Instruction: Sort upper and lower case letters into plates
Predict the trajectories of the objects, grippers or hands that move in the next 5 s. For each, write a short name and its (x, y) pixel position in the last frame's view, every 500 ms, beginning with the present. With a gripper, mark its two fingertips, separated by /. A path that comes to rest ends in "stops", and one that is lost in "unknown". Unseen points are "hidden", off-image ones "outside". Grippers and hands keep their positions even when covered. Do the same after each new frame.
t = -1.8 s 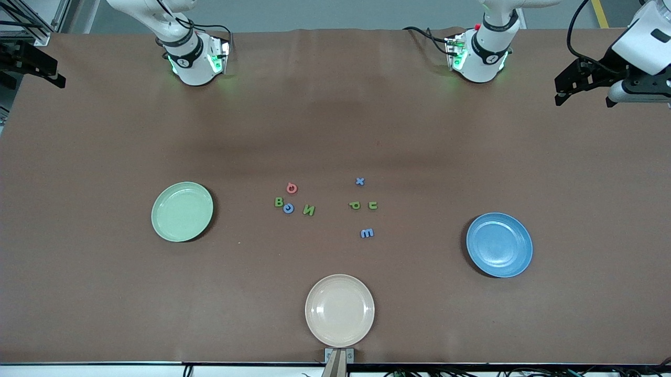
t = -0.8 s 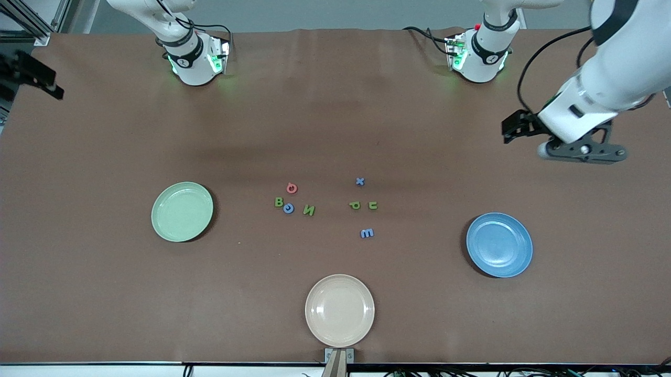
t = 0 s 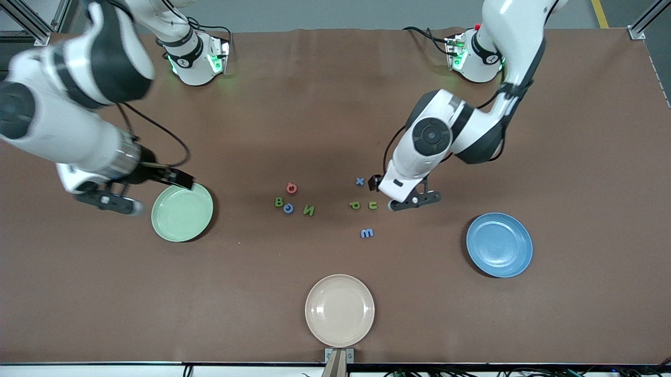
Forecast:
green lowercase u: (372, 205) hidden hidden hidden hidden hidden hidden hidden (492, 244) stops
robot's left gripper: (379, 189)/(408, 182) (366, 201)/(389, 196) (363, 204)/(383, 201) (364, 206)/(380, 203) (368, 207)/(377, 206) (397, 231)/(404, 229) (471, 245)/(479, 242) (487, 239)/(504, 233) (422, 240)/(448, 228) (365, 238)/(387, 228) (350, 234)/(370, 226)
robot's right gripper: (155, 177)/(189, 185) (257, 198)/(283, 210) (285, 200)/(305, 208) (295, 207)/(314, 215) (299, 209)/(316, 216) (306, 214)/(315, 217) (298, 219)/(307, 223) (254, 221)/(264, 223) (191, 213)/(200, 214) (176, 208)/(188, 208) (184, 206)/(210, 210)

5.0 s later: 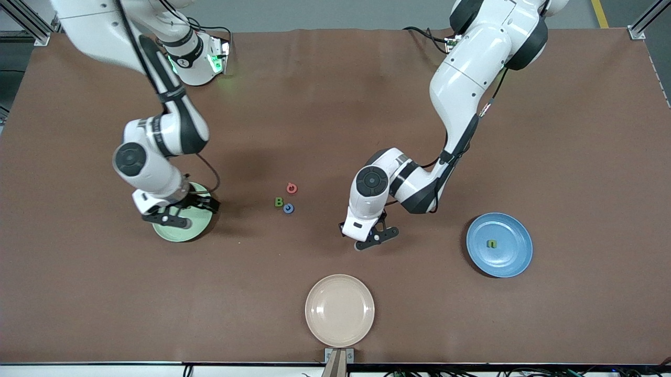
robot's left gripper: (350, 234)/(370, 226) (354, 235)/(374, 227) (358, 236)/(377, 228) (361, 237)/(375, 230) (367, 239)/(378, 234) (435, 244)/(447, 240) (486, 236)/(498, 232) (507, 236)/(525, 233) (473, 234)/(500, 226) (395, 212)/(421, 202) (340, 206)/(361, 188)
robot's right gripper: (188, 206)/(215, 211) (251, 206)/(276, 213) (260, 210)/(280, 216) (264, 208)/(283, 214) (271, 204)/(290, 209) (272, 204)/(288, 208) (274, 202)/(285, 204) (272, 201)/(280, 203) (221, 207)/(229, 208) (187, 208)/(195, 208) (189, 207)/(201, 206)

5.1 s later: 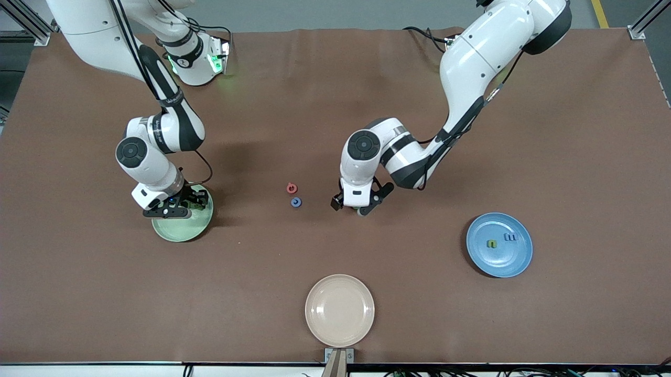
robot's left gripper: (341, 206)/(359, 188) (348, 210)/(362, 193) (347, 209)/(358, 196) (353, 206)/(354, 205) (366, 217)/(367, 216) (424, 231)/(426, 229) (477, 232)/(479, 231) (487, 241)/(497, 234) (449, 240)/(471, 222) (376, 208)/(393, 187) (354, 191)/(366, 170)
robot's right gripper: (187, 207)/(203, 206) (212, 199)/(238, 201) (254, 189)/(281, 188) (274, 189)/(300, 189) (282, 190)/(302, 190) (285, 190)/(299, 190) (287, 190)/(297, 190) (239, 201)/(250, 201) (181, 207)/(192, 205) (158, 212)/(168, 209) (161, 215)/(173, 210)

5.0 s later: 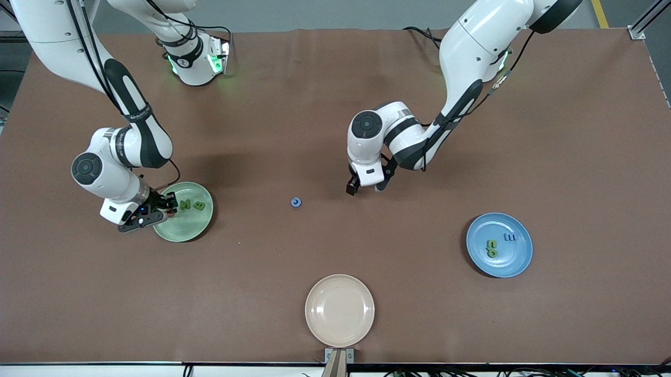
robot's left gripper: (354, 191)/(366, 169) (358, 191)/(368, 172) (357, 190)/(366, 173) (358, 187)/(363, 178) (367, 193)/(372, 187) (436, 219)/(442, 213) (495, 225)/(502, 220) (500, 230)/(522, 218) (497, 226)/(529, 211) (508, 196)/(550, 187) (531, 165)/(579, 164)
robot's right gripper: (160, 215)/(174, 210) (168, 213)/(195, 207) (234, 198)/(261, 201) (270, 196)/(292, 202) (284, 200)/(304, 206) (288, 199)/(305, 205) (290, 202)/(300, 205) (280, 205)/(289, 207) (226, 213)/(237, 215) (186, 220)/(196, 220) (176, 220)/(186, 219)

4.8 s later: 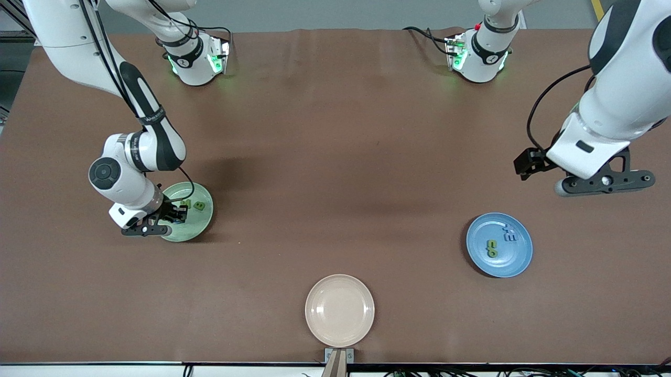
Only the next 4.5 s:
robot's left gripper: (524, 176)/(569, 172) (555, 141)/(604, 142) (571, 122)/(618, 124) (572, 109)/(620, 111) (571, 110)/(619, 110) (572, 115)/(618, 113) (570, 118)/(616, 116) stops
robot's right gripper: (173, 220)/(183, 220) (179, 220)/(188, 219) (170, 222)/(193, 221) (147, 215)/(177, 214) (75, 188)/(112, 187) (54, 187)/(94, 186) (53, 185)/(93, 183) (54, 172)/(92, 171) (47, 157)/(88, 156) (39, 141)/(81, 139)

